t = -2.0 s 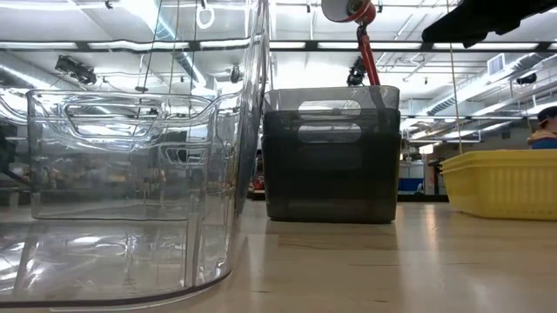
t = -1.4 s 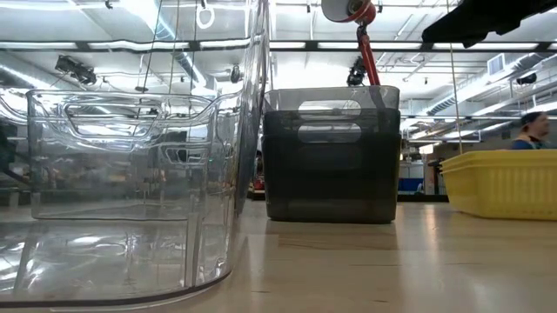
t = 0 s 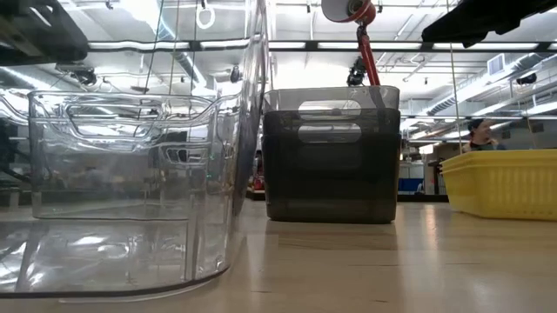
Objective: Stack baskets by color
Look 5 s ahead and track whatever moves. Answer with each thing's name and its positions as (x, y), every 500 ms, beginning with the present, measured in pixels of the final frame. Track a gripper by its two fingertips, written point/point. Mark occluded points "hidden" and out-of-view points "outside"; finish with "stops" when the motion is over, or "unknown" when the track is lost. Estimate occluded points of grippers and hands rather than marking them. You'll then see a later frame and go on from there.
clear plastic bin: (122, 155) (132, 103) (137, 43) (154, 16) (167, 25) (143, 58) (112, 73) (105, 95) (109, 108) stops
clear plastic bin: (122, 156) (122, 156) (122, 156) (122, 156) (122, 156) (118, 154) (101, 147) (102, 145) (108, 146) stops
robot's left gripper: outside outside outside outside outside (70, 52)/(70, 52) (46, 52)/(46, 52) (53, 72)/(37, 71) (158, 38)/(128, 34) (233, 78)/(232, 78) (223, 138)/(222, 137)

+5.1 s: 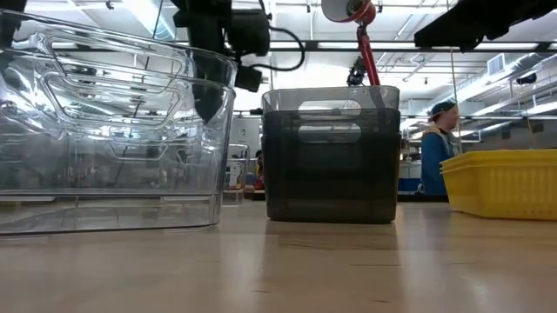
clear plastic bin: (109, 109) (107, 108) (107, 108) (107, 108) (107, 108) (107, 108) (107, 108) (107, 108) (104, 106) (133, 116) (133, 118)
clear plastic bin: (108, 146) (106, 146) (106, 146) (106, 146) (106, 146) (106, 146) (106, 146) (106, 146) (103, 145) (132, 149) (131, 150)
clear plastic bin: (204, 173) (203, 173) (202, 171) (202, 141) (200, 89) (186, 40) (164, 27) (131, 51) (115, 73) (138, 79) (136, 85)
robot's left gripper: (219, 143)/(217, 143) (214, 160)/(212, 162) (212, 164)/(212, 164) (227, 137)/(227, 137) (242, 68)/(242, 68) outside outside outside outside (187, 21)/(189, 12) (190, 13)/(194, 1)
robot's right gripper: (414, 40)/(413, 44) (421, 30)/(416, 36) outside (391, 4)/(390, 5) (400, 53)/(399, 56) (412, 76)/(409, 78) (411, 78)/(408, 79) (413, 73)/(409, 75) (414, 71)/(410, 73) (427, 72)/(421, 75) (432, 70)/(426, 74)

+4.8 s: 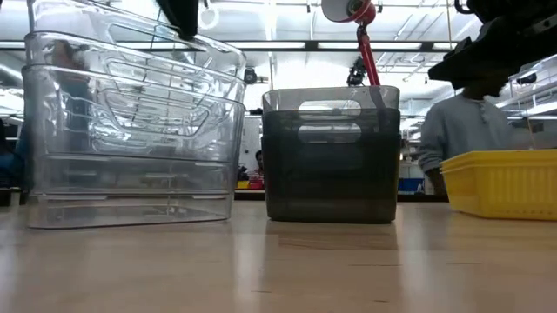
robot's left gripper: (176, 41)/(178, 36) (196, 14)/(204, 7) (221, 27)/(224, 23) (221, 32)/(221, 31) (205, 58)/(205, 58) (188, 75)/(188, 75) (162, 53)/(162, 53) (143, 50)/(142, 50) (137, 36)/(137, 35) stops
robot's right gripper: (432, 71)/(426, 75) (432, 64)/(426, 68) (446, 53)/(437, 59) outside outside/(471, 2) (455, 20)/(447, 27) (439, 68)/(434, 74) (423, 67)/(420, 72) stops

